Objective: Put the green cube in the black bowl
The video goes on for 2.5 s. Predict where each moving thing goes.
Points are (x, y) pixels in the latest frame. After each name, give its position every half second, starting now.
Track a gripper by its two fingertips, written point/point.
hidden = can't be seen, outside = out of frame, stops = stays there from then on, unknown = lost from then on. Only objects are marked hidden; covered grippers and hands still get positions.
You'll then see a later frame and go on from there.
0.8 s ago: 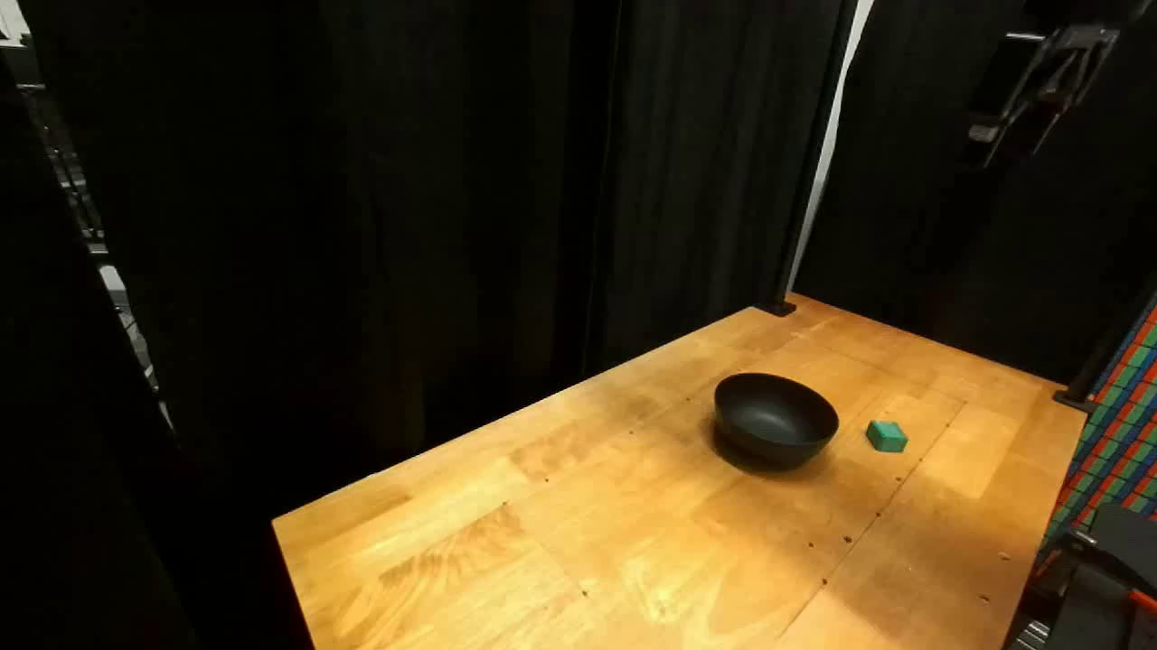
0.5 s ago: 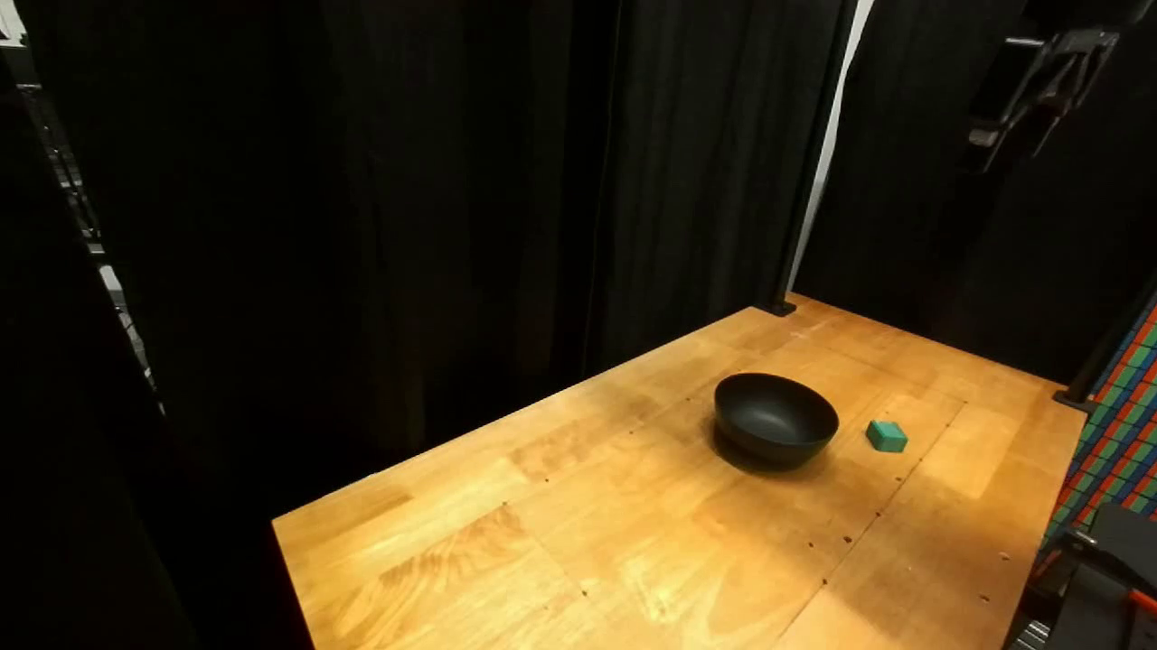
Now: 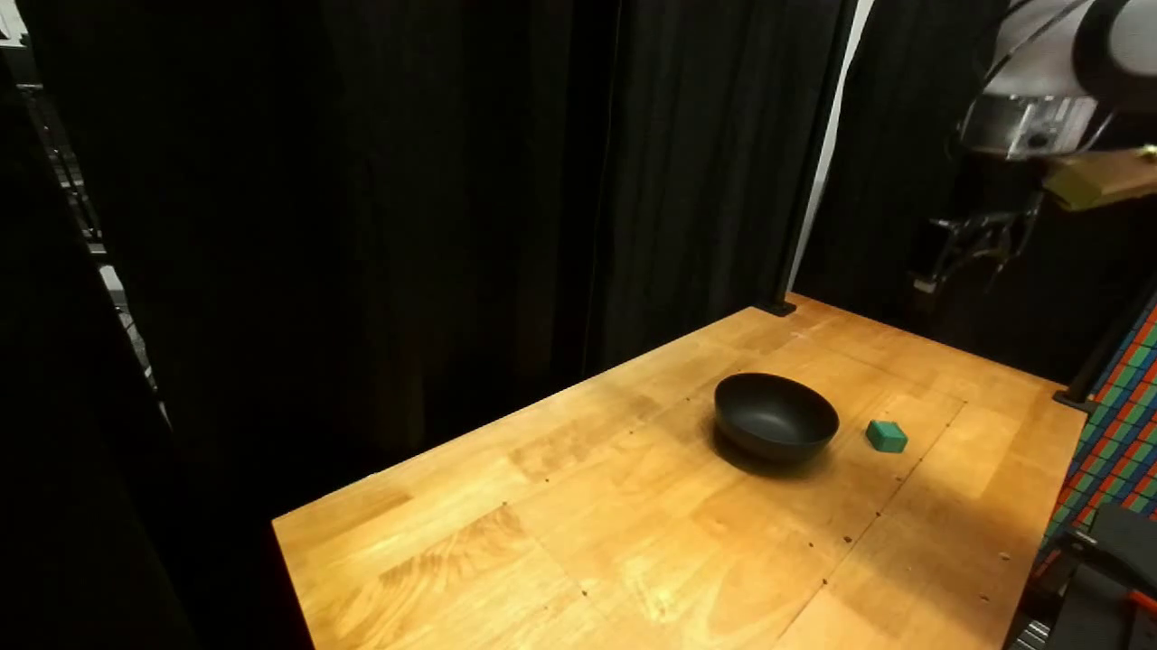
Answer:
green cube: (886, 435) (886, 435) (886, 435) (881, 434) (896, 398) (844, 370)
gripper: (976, 291)/(926, 308) (965, 399)/(911, 413) (933, 443)/(876, 447) (891, 437)/(854, 438) (905, 403)/(878, 404) (854, 371)/(824, 364)

